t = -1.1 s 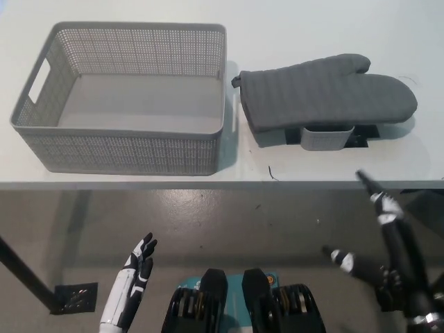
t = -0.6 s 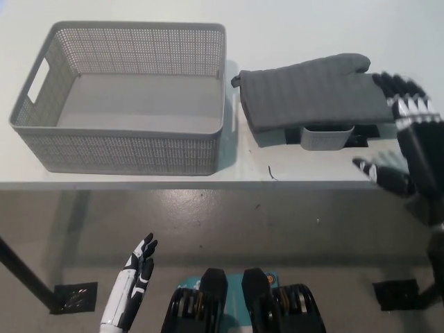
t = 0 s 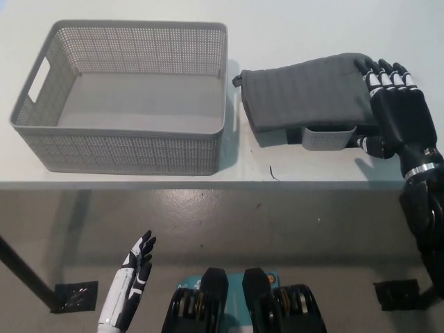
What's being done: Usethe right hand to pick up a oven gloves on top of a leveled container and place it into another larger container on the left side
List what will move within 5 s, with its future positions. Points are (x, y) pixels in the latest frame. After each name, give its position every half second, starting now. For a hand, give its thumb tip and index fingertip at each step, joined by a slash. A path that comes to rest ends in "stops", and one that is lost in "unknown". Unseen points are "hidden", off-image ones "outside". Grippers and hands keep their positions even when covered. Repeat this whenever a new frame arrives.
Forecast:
grey oven glove: (323, 95) (323, 95) (323, 95) (325, 86) (327, 85) (326, 42) hidden hidden (76, 15) (121, 52) (137, 64)
right robot hand: (349, 140)/(356, 61) (357, 148)/(354, 76) (361, 148)/(353, 82) (372, 123)/(362, 95) (376, 121)/(366, 101) (368, 79)/(360, 55) outside outside (132, 33)/(119, 3) (160, 35)/(163, 1) (185, 17)/(231, 0)

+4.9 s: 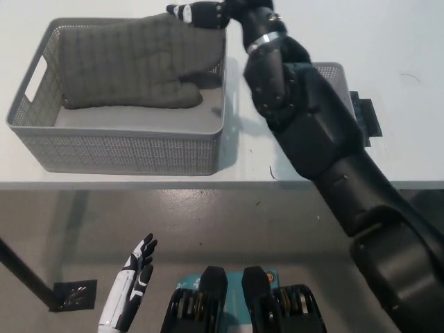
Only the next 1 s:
right robot hand: (167, 9)/(208, 0) (257, 48)/(324, 0) (326, 229)/(378, 147)

